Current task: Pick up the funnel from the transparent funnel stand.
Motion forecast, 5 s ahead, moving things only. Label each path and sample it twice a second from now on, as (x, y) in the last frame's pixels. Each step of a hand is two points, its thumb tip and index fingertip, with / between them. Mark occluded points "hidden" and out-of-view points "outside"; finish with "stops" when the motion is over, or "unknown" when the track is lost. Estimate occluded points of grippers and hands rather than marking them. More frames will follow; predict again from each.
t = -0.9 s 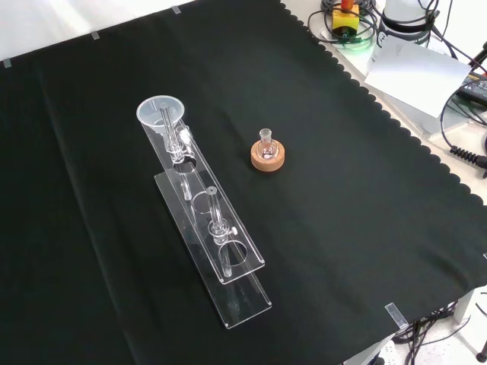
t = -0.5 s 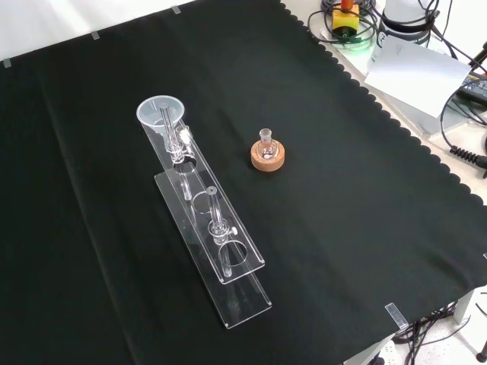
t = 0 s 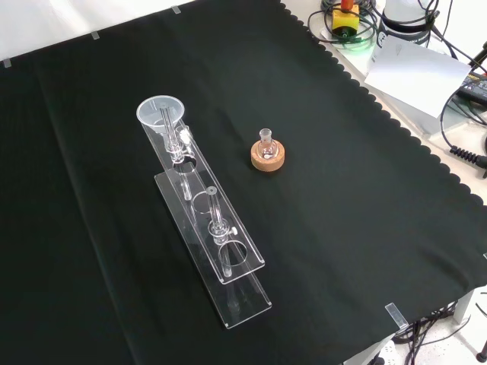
white robot hand: outside outside outside (194, 17)/(151, 18) (180, 46)/(137, 49) (183, 72)/(133, 73) (190, 90)/(129, 90) (197, 104)/(128, 107) (202, 115)/(128, 122) (202, 118)/(131, 125) (200, 118)/(129, 126)

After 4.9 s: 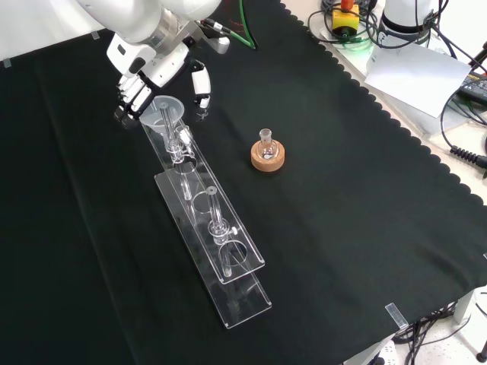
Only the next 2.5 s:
translucent plastic funnel: (161, 116) (162, 116) (172, 108) (175, 86) (190, 59) (200, 43)
white robot hand: (200, 119)/(129, 126) (198, 117)/(129, 126) (206, 112)/(144, 115) (211, 90)/(146, 89) (227, 65)/(160, 59) (238, 50)/(170, 41)

